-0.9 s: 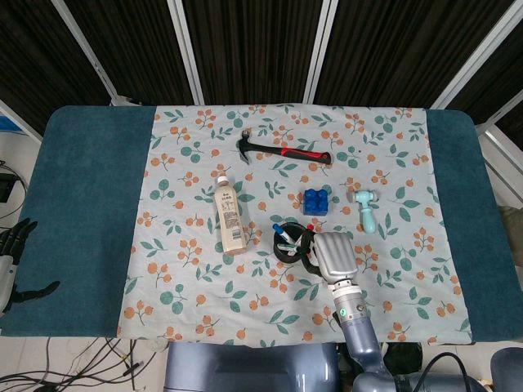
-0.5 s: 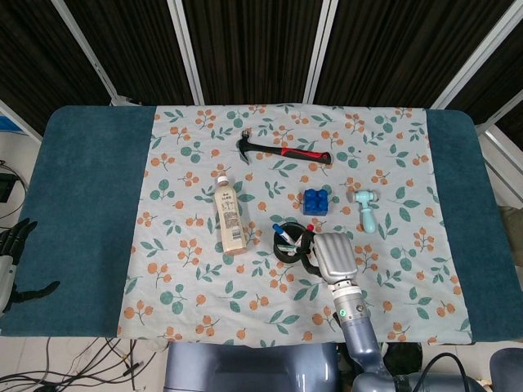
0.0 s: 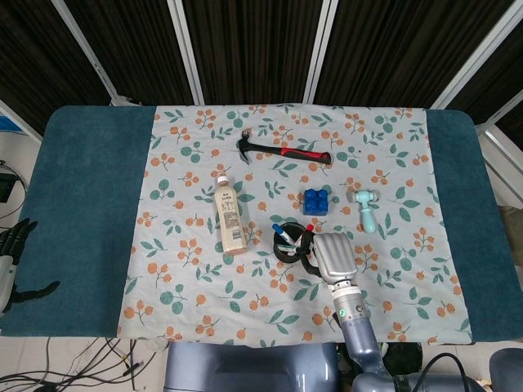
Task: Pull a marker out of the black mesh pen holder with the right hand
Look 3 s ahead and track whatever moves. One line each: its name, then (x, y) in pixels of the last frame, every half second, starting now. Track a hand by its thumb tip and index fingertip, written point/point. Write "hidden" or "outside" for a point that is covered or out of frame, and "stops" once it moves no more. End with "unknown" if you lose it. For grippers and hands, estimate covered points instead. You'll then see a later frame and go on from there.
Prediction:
green marker with black cap: (293, 248) (296, 242) (316, 217) (348, 215) (358, 235) (365, 249) (365, 252)
right robot hand: (303, 254)/(304, 247) (308, 249)/(308, 240) (329, 226)/(329, 216) (359, 220)/(360, 208) (364, 228)/(369, 197) (383, 253)/(388, 204) (407, 284)/(411, 224)

